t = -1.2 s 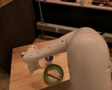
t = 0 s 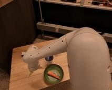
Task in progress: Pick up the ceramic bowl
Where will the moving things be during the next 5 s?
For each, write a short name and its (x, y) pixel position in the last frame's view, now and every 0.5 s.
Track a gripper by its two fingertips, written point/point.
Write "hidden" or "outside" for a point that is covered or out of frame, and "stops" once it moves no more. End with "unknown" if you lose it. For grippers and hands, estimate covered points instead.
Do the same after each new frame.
robot's right gripper: (29, 76)/(41, 68) (29, 76)/(41, 68) (29, 76)/(41, 68) (39, 76)/(51, 70) (53, 76)/(65, 72) (57, 75)/(69, 71) (57, 74)/(68, 70) (54, 70)/(63, 65) (60, 69)/(68, 66) (61, 70)/(69, 67) (60, 70)/(66, 68)

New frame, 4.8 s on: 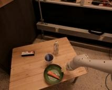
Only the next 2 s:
green ceramic bowl: (54, 74) (54, 74) (54, 74) (54, 75) (52, 76)
orange carrot: (53, 75) (53, 75) (53, 75) (54, 75) (52, 77)
robot's right gripper: (60, 70)/(67, 68) (58, 71)/(65, 69) (59, 71)/(64, 69) (59, 71)/(60, 71) (57, 70)/(58, 70)

